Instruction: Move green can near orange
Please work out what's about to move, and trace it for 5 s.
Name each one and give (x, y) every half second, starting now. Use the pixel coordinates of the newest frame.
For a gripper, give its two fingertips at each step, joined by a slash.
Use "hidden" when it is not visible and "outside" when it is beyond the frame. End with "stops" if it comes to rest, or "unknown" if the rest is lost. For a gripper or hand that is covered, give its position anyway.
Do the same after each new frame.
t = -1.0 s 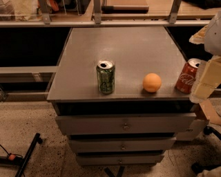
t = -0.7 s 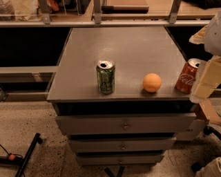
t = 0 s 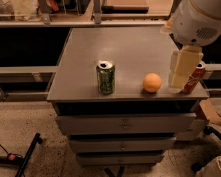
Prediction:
green soda can: (106, 77) (106, 77) (106, 77) (106, 77) (106, 77) (106, 77) (106, 77) (106, 77) (106, 77) (110, 73) (116, 65)
robot gripper: (174, 91)/(162, 31) (148, 84)/(134, 27) (127, 81)/(114, 29) (111, 81)/(100, 35) (107, 84)/(97, 41) (106, 86)/(98, 46) (107, 88)/(100, 51) (107, 87)/(102, 57) (106, 83)/(104, 68) (109, 79)/(108, 64) (115, 71)/(114, 56)

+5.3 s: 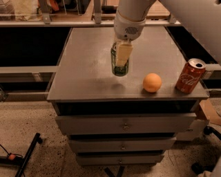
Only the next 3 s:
green soda can: (120, 59) (124, 62) (129, 64) (133, 65) (135, 66) stops
robot gripper: (119, 66)/(117, 51) (124, 68)/(122, 53) (128, 69)/(126, 55) (132, 69)/(131, 56) (135, 70)/(133, 56) (137, 72)/(134, 53) (138, 77)/(132, 42)

